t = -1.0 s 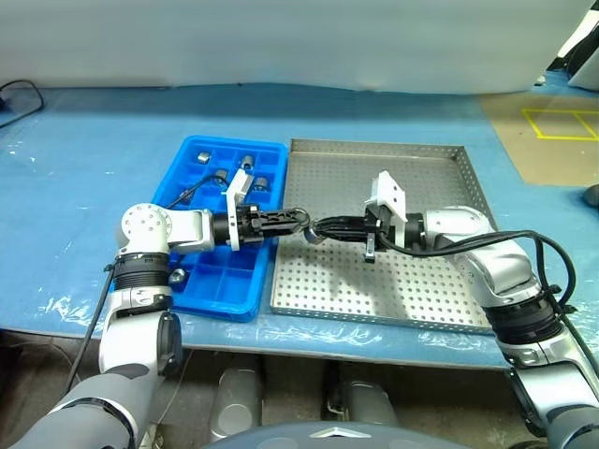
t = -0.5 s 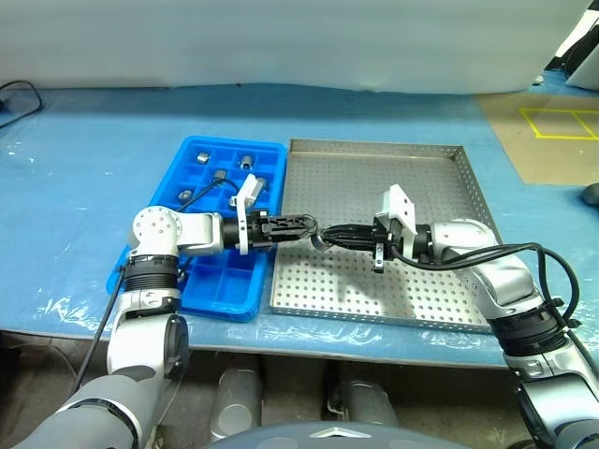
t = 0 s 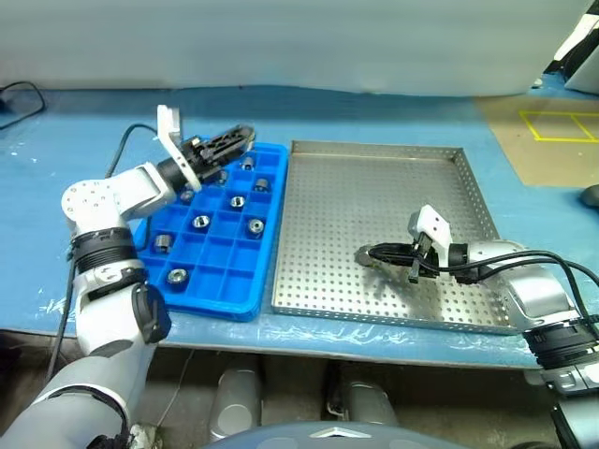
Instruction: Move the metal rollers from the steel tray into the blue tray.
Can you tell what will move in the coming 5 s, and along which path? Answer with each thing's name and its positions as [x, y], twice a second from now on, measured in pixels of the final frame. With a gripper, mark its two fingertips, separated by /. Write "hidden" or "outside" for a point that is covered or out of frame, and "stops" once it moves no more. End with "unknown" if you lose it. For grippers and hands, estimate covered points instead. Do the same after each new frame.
metal roller: [246, 138] [255, 178] [224, 229] [205, 251] [206, 255] [208, 259] [215, 259] [225, 254] [232, 251] [231, 251] [224, 253]
metal roller: [366, 255] [343, 254] [341, 254] [334, 250] [317, 237] [300, 225] [271, 233] [258, 251] [248, 287] [246, 286] [242, 286]
left gripper: [250, 129]/[254, 137] [258, 171]/[261, 180] [230, 224]/[234, 233] [214, 238]/[218, 250] [219, 224]/[225, 240] [224, 209]/[232, 230] [219, 228]/[230, 256] [209, 234]/[221, 263] [206, 233]/[219, 263] [216, 213]/[229, 240] [237, 191]/[255, 208]
right gripper: [369, 249]/[368, 254] [347, 247]/[345, 254] [345, 247]/[343, 254] [338, 242]/[336, 249] [321, 230]/[320, 237] [304, 217]/[303, 225] [274, 224]/[275, 232] [262, 241]/[261, 248] [254, 250]/[252, 267] [282, 214]/[274, 235] [334, 183]/[313, 196]

